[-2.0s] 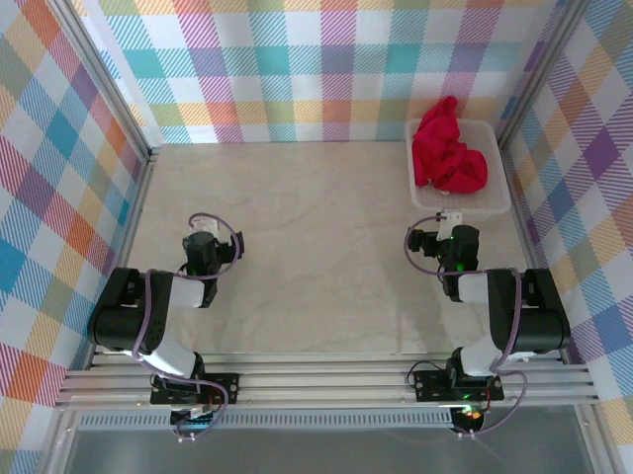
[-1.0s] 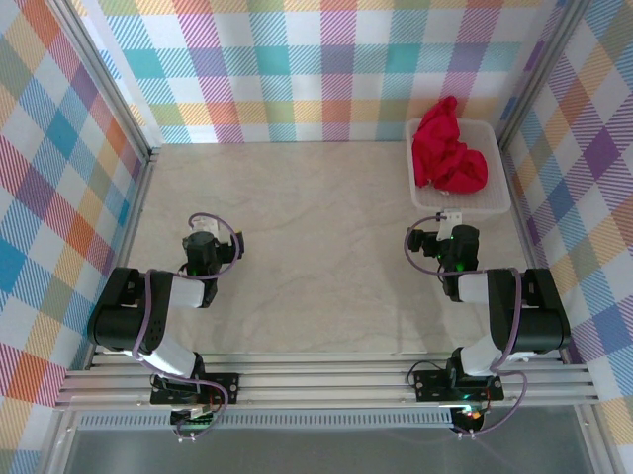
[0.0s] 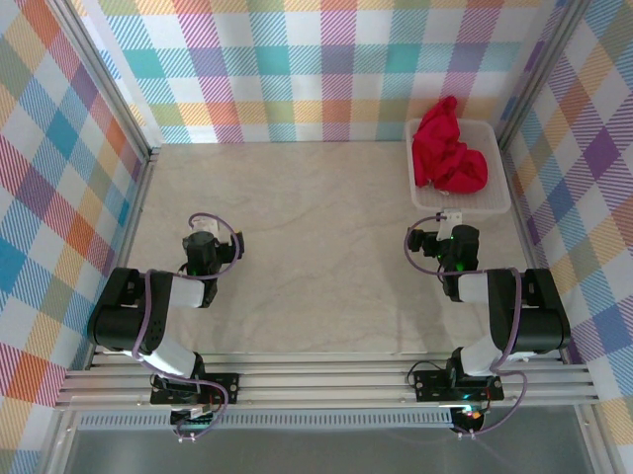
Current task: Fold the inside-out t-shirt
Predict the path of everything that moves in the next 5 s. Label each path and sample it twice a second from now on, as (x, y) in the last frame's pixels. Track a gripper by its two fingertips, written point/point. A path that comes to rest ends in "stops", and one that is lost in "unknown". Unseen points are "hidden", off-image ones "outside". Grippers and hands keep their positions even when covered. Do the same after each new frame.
red t-shirt: (445, 154) (445, 154) (445, 154) (445, 152) (442, 143) (439, 119) (403, 146) (360, 188) (316, 229) (308, 235) (304, 220)
robot's left gripper: (200, 236)/(233, 233) (181, 203)/(219, 193) (181, 237)/(215, 220) (199, 239)/(231, 223) (217, 238)/(247, 225) (219, 243)/(248, 230) (219, 238)/(249, 224) (240, 236)/(265, 226) (292, 198)/(315, 194) (314, 197)/(326, 195) (266, 172)/(266, 172)
robot's right gripper: (415, 227)/(447, 226) (459, 162)/(494, 178) (440, 153)/(464, 172) (454, 169)/(454, 169) (454, 121)/(454, 121) (446, 62)/(446, 62) (349, 90)/(349, 90) (337, 182)/(360, 189) (360, 243)/(377, 248) (344, 268)/(362, 273) (361, 250)/(361, 250)

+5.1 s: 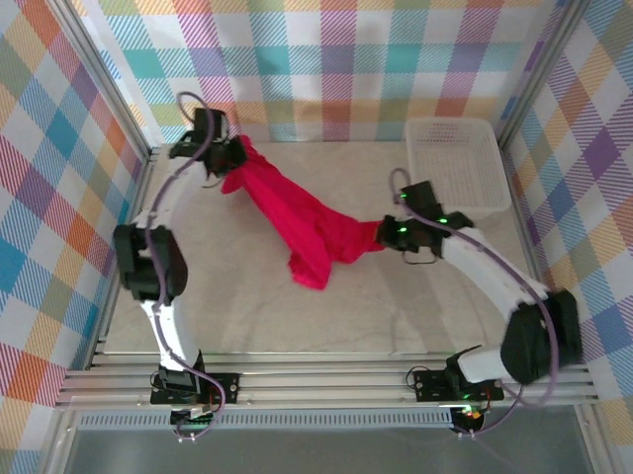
red t-shirt: (303, 216) (308, 217) (303, 226) (298, 235) (299, 238) (302, 240) (302, 240) (301, 236) (292, 222) (277, 204) (259, 229)
robot's left gripper: (243, 158)/(243, 158) (245, 172)/(245, 172) (207, 158)/(207, 158) (203, 175)/(203, 175) (198, 221)/(220, 212) (175, 286)/(190, 271) (192, 278)/(198, 270) (188, 258)/(188, 258) (120, 169)/(120, 169) (88, 137)/(88, 137) outside
robot's right gripper: (379, 237)/(379, 237) (398, 248)/(398, 248) (424, 205)/(424, 205) (409, 185)/(409, 185) (356, 187)/(379, 191) (323, 300)/(345, 296) (297, 317)/(320, 312) (310, 315)/(310, 315) (371, 183)/(371, 183) (407, 144)/(407, 144) (428, 144)/(428, 144)

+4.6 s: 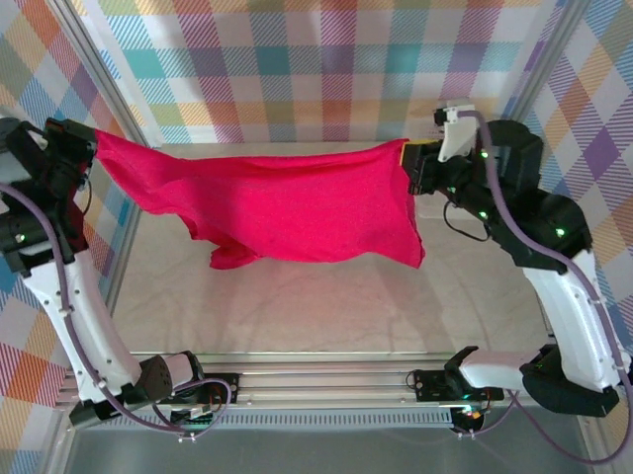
red t-shirt: (274, 200) (255, 236) (258, 258) (277, 253) (285, 247) (300, 253) stops
robot's left gripper: (79, 128)/(79, 128) outside (202, 130)/(202, 130) (217, 191)/(243, 175) (216, 269)/(240, 251) (247, 205)/(270, 193) (227, 200)/(255, 189) (212, 206)/(230, 192) (205, 196)/(226, 183) (243, 231)/(265, 218) (248, 254)/(269, 242)
robot's right gripper: (407, 144)/(407, 144) (431, 141)/(431, 141) (375, 186)/(375, 186) (353, 198)/(373, 198) (348, 235)/(363, 235) (329, 294)/(343, 293) (330, 232)/(343, 233) (342, 271)/(353, 272) (335, 228)/(352, 229) (333, 193)/(348, 190) (362, 184)/(362, 184)

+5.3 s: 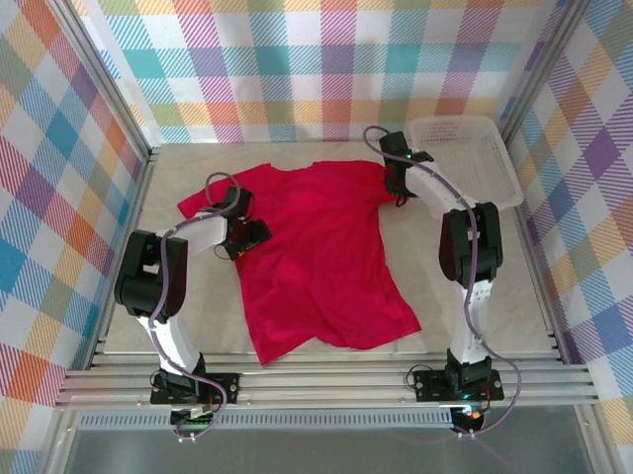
red t-shirt: (306, 252) (306, 252) (308, 240) (307, 213) stops
robot's left gripper: (242, 251)/(263, 238) (241, 242)/(265, 230) (258, 215)/(280, 205) (242, 208)/(266, 200) (232, 264)/(256, 252) (255, 266)/(278, 256) (254, 263)/(278, 253) stops
robot's right gripper: (400, 188)/(409, 188) (356, 207)/(374, 209) (348, 233)/(365, 236) (351, 207)/(367, 210) (364, 273)/(375, 275) (391, 280)/(400, 286) (391, 282)/(398, 287) (389, 275)/(401, 284) (388, 276)/(401, 286) (390, 280)/(402, 290) (396, 284)/(396, 284)

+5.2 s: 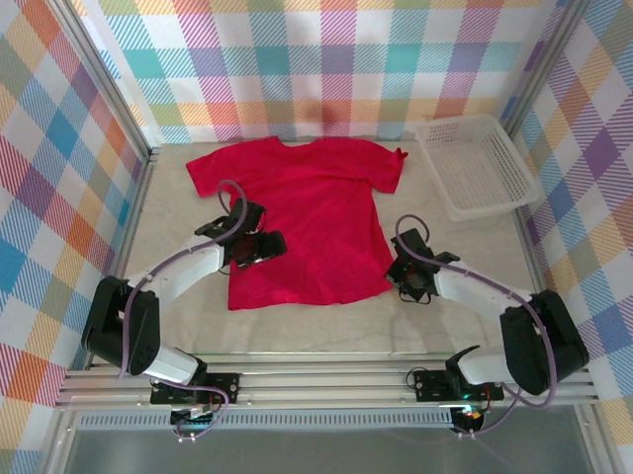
red t-shirt: (307, 214) (306, 213) (306, 213) (306, 213) (308, 214) (310, 216) (314, 215) (316, 203) stops
robot's left gripper: (256, 257)/(280, 248) (310, 267)/(334, 282) (342, 281)/(359, 307) (348, 268)/(360, 283) (316, 255)/(330, 269) (282, 244)/(295, 252) (279, 251)/(279, 251) (312, 235)/(312, 235) (321, 243)/(321, 243) (323, 236)/(323, 236) (322, 235)/(322, 235)
robot's right gripper: (397, 280)/(397, 280) (394, 267)/(394, 267) (393, 264)/(393, 264) (396, 263)/(396, 263) (407, 257)/(407, 257) (415, 256)/(415, 256) (421, 255)/(421, 255) (420, 238)/(420, 238) (372, 261)/(376, 263) (330, 287)/(330, 287) (326, 296)/(326, 296)

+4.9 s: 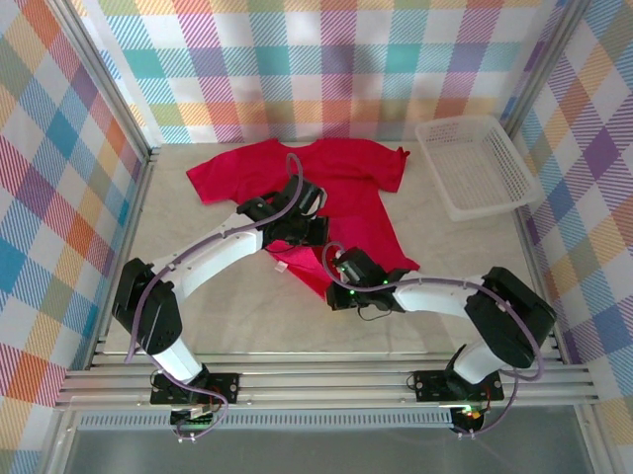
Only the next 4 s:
red t-shirt: (316, 207) (316, 207) (316, 207) (318, 207) (317, 207) (313, 206) (309, 198) (308, 206) (308, 218)
robot's left gripper: (322, 235)/(322, 235) (315, 233)/(315, 233) (313, 233)/(313, 233) (330, 234)/(330, 234) (330, 225)/(330, 225) (325, 216)/(325, 216) (341, 215)/(341, 215) (347, 194)/(347, 194) (285, 184)/(285, 184)
robot's right gripper: (329, 297)/(329, 297) (331, 284)/(331, 284) (362, 236)/(362, 236) (369, 233)/(378, 235) (352, 288)/(355, 289) (327, 245)/(327, 245) (294, 199)/(314, 211) (287, 197)/(304, 211) (315, 223)/(315, 223)

